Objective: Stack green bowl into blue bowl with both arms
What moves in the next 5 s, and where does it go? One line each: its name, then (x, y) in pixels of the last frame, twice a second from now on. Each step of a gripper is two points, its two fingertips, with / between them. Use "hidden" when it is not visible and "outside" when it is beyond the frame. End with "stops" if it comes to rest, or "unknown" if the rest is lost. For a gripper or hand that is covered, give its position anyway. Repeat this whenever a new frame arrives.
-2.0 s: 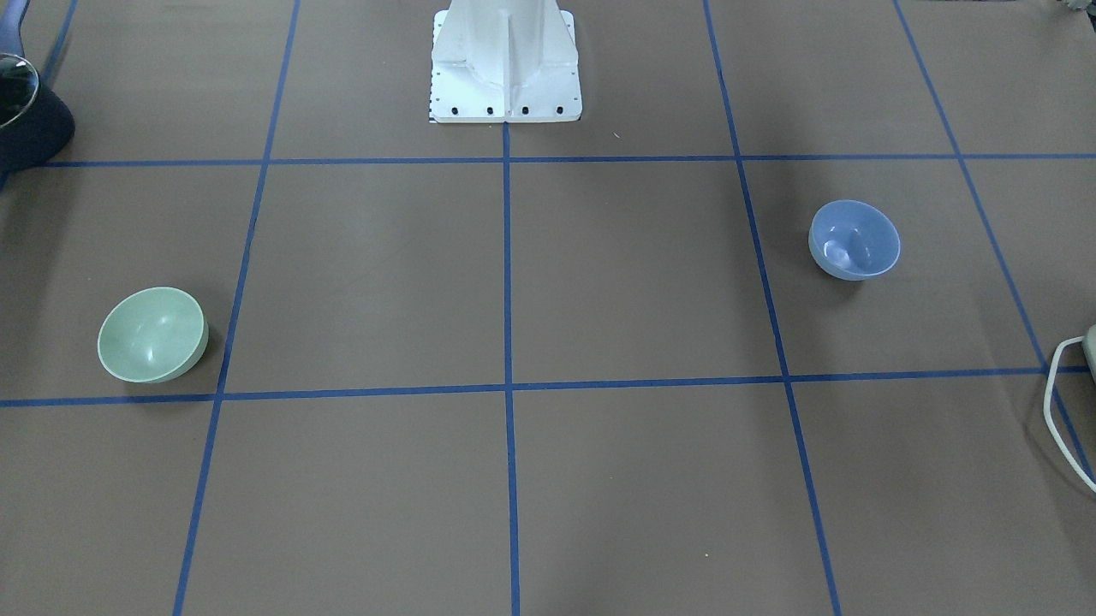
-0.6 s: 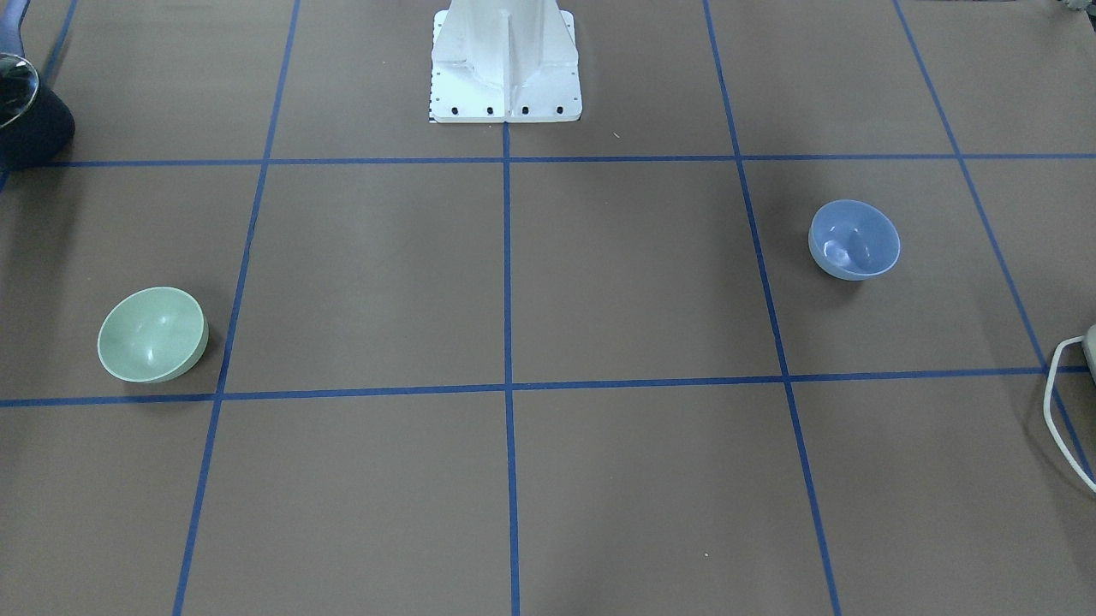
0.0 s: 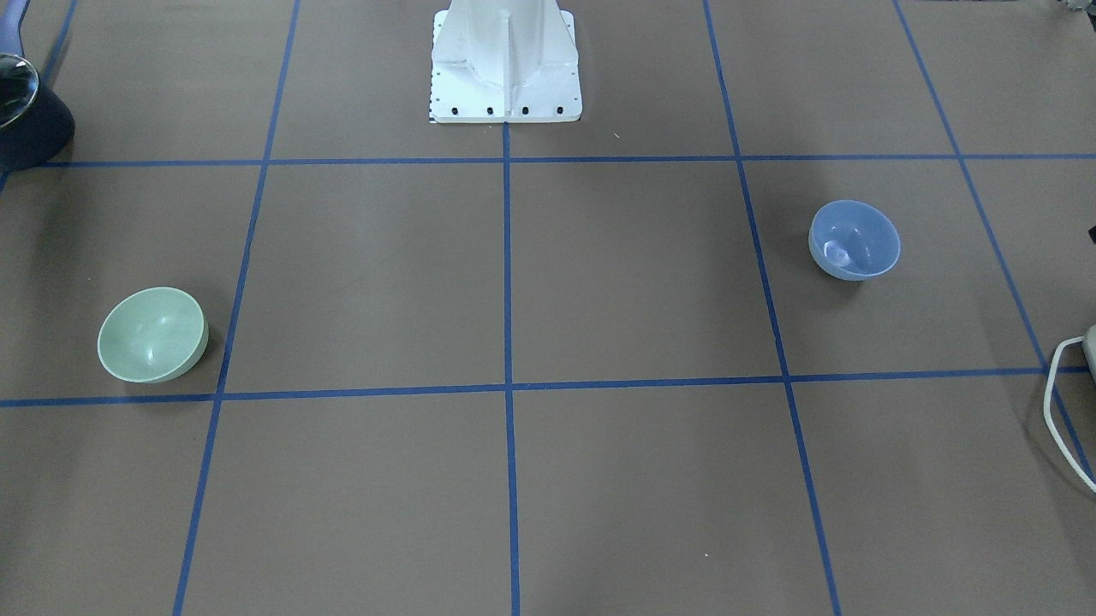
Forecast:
blue bowl: (855, 240) (855, 240) (855, 240) (853, 239) (842, 233) (831, 227) (785, 230) (652, 256) (559, 272) (505, 279) (500, 277)
robot's left gripper: outside/(1081, 240) (1005, 269)/(945, 257) (934, 260)/(879, 244) (906, 252)/(870, 239) (893, 252)/(874, 245) (878, 246)/(876, 246) (839, 243)/(838, 242) (708, 263)/(706, 262) (582, 273)/(580, 273) (547, 274)/(545, 274) (543, 273)/(542, 273)
robot's right gripper: outside outside (12, 316)/outside stops

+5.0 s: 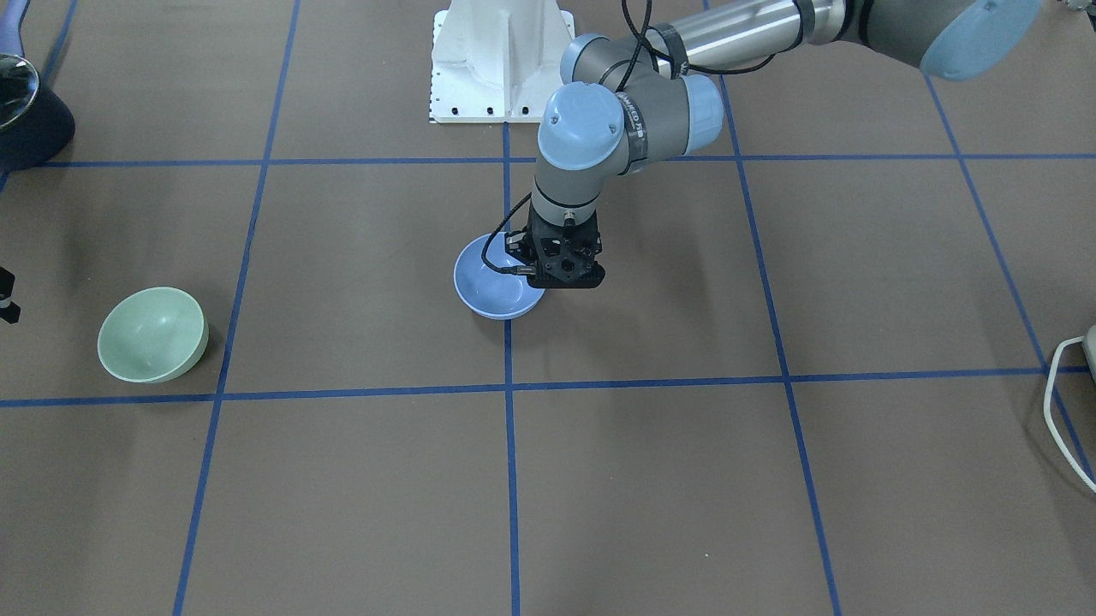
green bowl: (152, 335) (152, 335) (152, 335) (152, 335) (152, 335) (152, 335) (152, 335) (155, 336) (159, 338) (180, 335) (305, 308)
robot's left gripper: (543, 273)/(542, 273) (556, 282)/(528, 280) (655, 282)/(593, 276) (877, 279)/(813, 264) outside/(1045, 235) outside outside outside outside outside outside
robot's right gripper: (14, 317)/outside (14, 317)/outside (18, 316)/outside (40, 314)/outside (61, 314)/outside (116, 331)/(42, 355) (133, 344)/(72, 364) (117, 351)/(86, 361) (107, 356)/(104, 357) (118, 354)/(114, 355) (201, 333)/(198, 334)

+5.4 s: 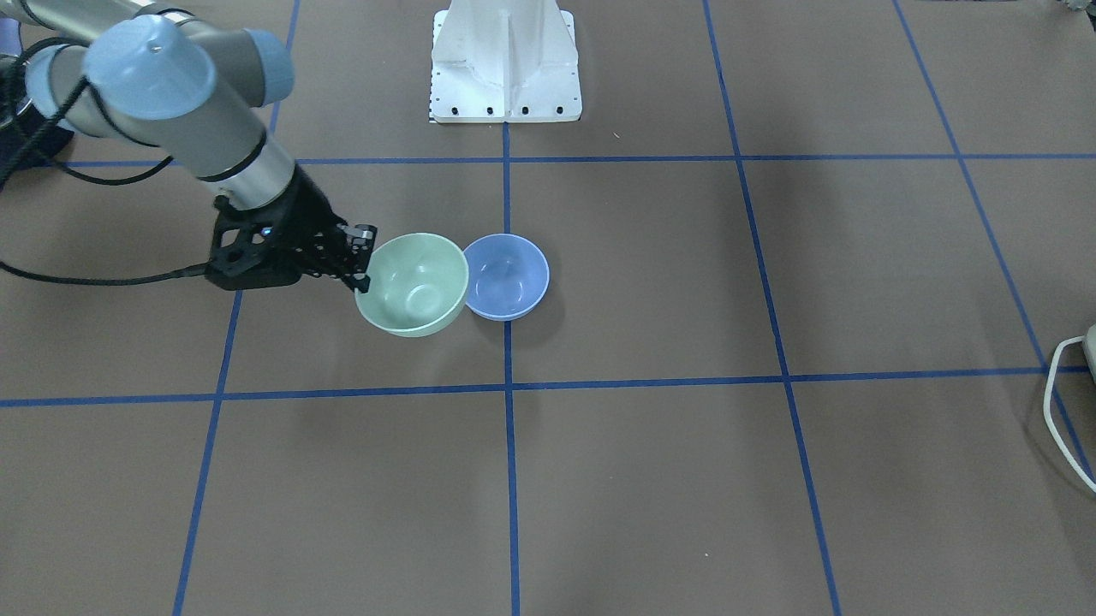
green bowl: (413, 284) (458, 271) (504, 258) (504, 266) stops
robot's right gripper: (361, 288)/(357, 288) (461, 248)/(457, 248) (456, 255)/(453, 255) (455, 262)/(452, 262) (459, 271)/(456, 271) (457, 269)/(452, 269) (472, 268)/(422, 269) (377, 321)/(310, 326) (117, 384)/(28, 397) outside outside

